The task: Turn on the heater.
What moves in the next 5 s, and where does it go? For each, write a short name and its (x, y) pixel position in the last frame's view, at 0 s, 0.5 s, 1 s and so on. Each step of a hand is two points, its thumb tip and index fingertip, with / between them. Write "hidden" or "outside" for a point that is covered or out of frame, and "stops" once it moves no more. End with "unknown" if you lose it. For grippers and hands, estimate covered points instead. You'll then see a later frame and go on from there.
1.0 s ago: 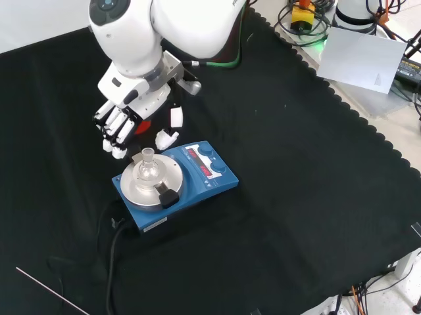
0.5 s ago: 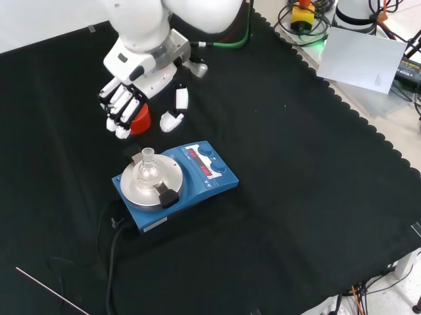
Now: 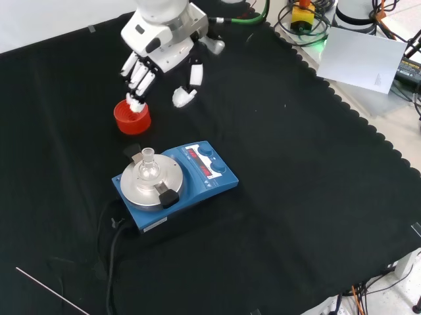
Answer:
white robot hand: (177, 103)/(136, 109) (192, 84)/(151, 90) (205, 76)/(168, 84) (215, 77)/(182, 89) (225, 78)/(197, 95) (236, 85)/(211, 108) (249, 101)/(225, 127) (253, 111)/(230, 140) (250, 117)/(228, 146) (246, 120)/(223, 150) (245, 123)/(223, 153)

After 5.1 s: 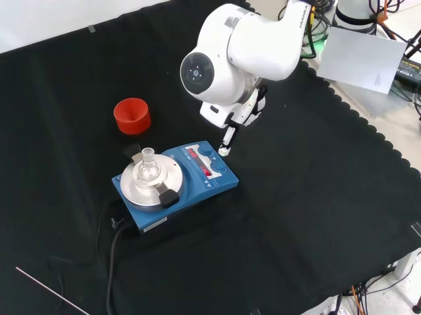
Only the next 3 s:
white robot hand: (245, 124)/(223, 154) (245, 126)/(223, 156) (245, 129)/(222, 159) (244, 133)/(222, 163) (243, 135)/(221, 165) (241, 134)/(218, 165) (240, 133)/(216, 165)

